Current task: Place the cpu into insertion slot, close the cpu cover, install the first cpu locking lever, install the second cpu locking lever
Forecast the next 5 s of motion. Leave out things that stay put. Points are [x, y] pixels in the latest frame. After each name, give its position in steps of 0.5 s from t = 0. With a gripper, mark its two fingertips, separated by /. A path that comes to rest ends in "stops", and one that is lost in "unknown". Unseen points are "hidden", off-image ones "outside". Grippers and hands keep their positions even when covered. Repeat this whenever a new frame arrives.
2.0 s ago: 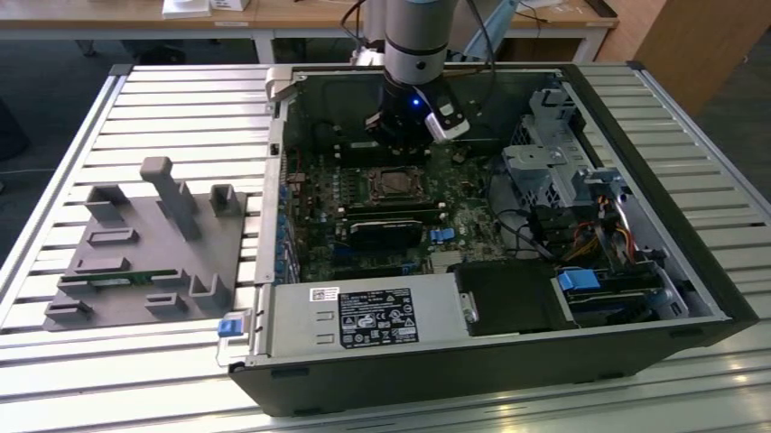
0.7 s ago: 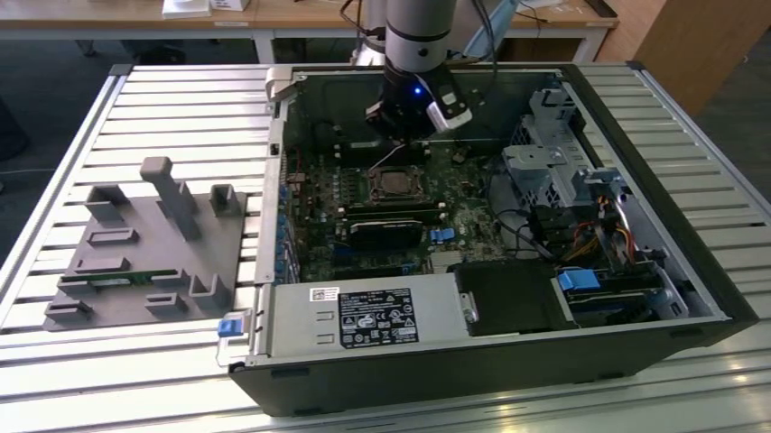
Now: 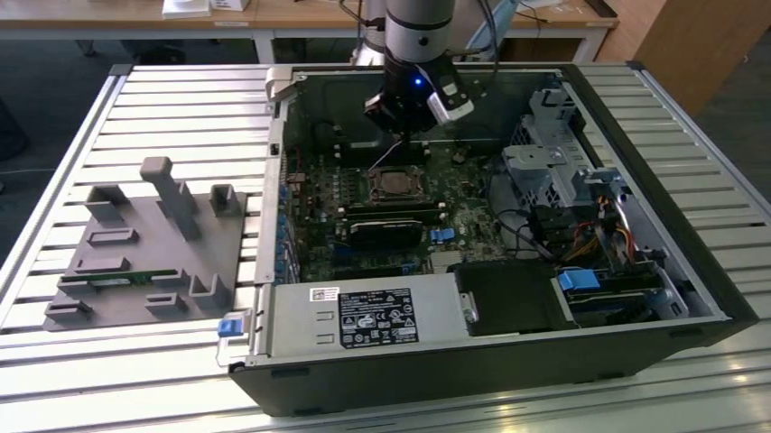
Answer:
gripper: [402, 152]/[402, 152] [402, 149]/[402, 149] [401, 147]/[400, 147] [401, 144]/[400, 144] [401, 141]/[401, 141] [401, 136]/[401, 136] [397, 135]/[396, 135] [395, 139]/[395, 139] [395, 144]/[395, 144] [395, 149]/[395, 149] [395, 153]/[395, 153]

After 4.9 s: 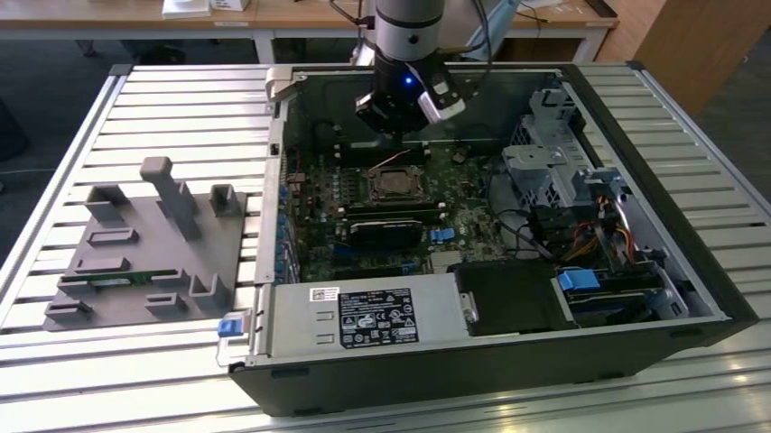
gripper: [395, 152]/[395, 153] [396, 155]/[395, 155] [396, 156]/[396, 156] [397, 158]/[396, 158] [400, 160]/[399, 160] [401, 162]/[401, 162] stops

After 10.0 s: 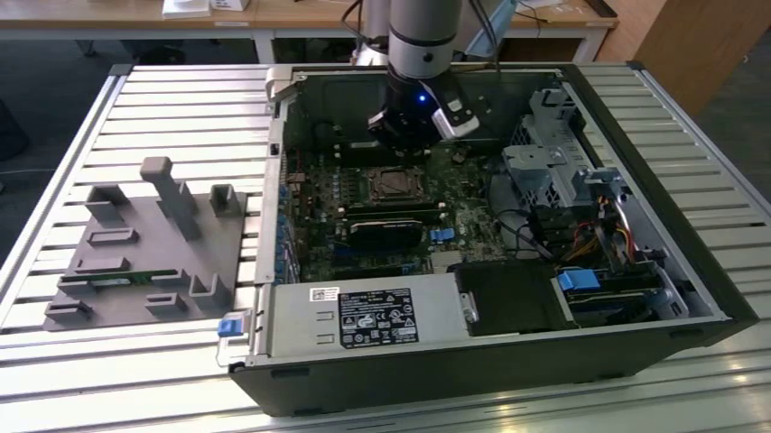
gripper: [406, 170]/[405, 170] [407, 174]/[406, 175] [407, 173]/[407, 173] [408, 165]/[408, 165] [409, 168]/[409, 168] [411, 179]/[411, 179] [412, 185]/[412, 185] [412, 188]/[411, 188] [412, 191]/[412, 191] [412, 195]/[411, 195] [405, 196]/[404, 196]

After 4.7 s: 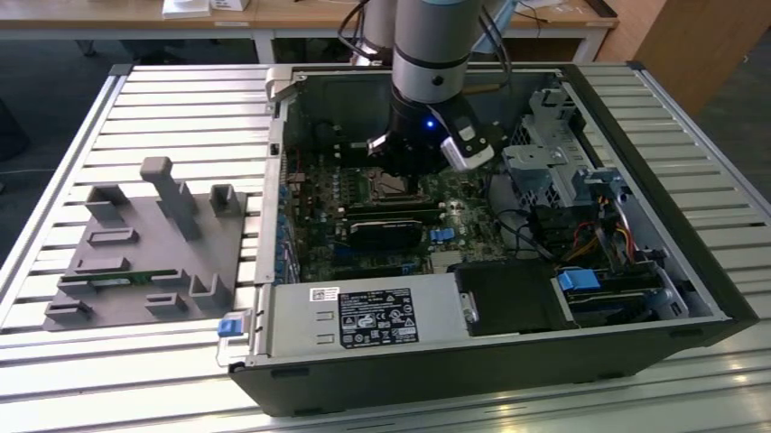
gripper: [410, 196]/[410, 196] [401, 197]/[400, 197] [394, 198]/[394, 198] [392, 201]/[392, 201] [392, 205]/[391, 205] [391, 206]/[390, 206] [387, 203]/[387, 203] [385, 202]/[385, 202] [384, 204]/[384, 204] [381, 205]/[380, 205] [378, 206]/[377, 206]

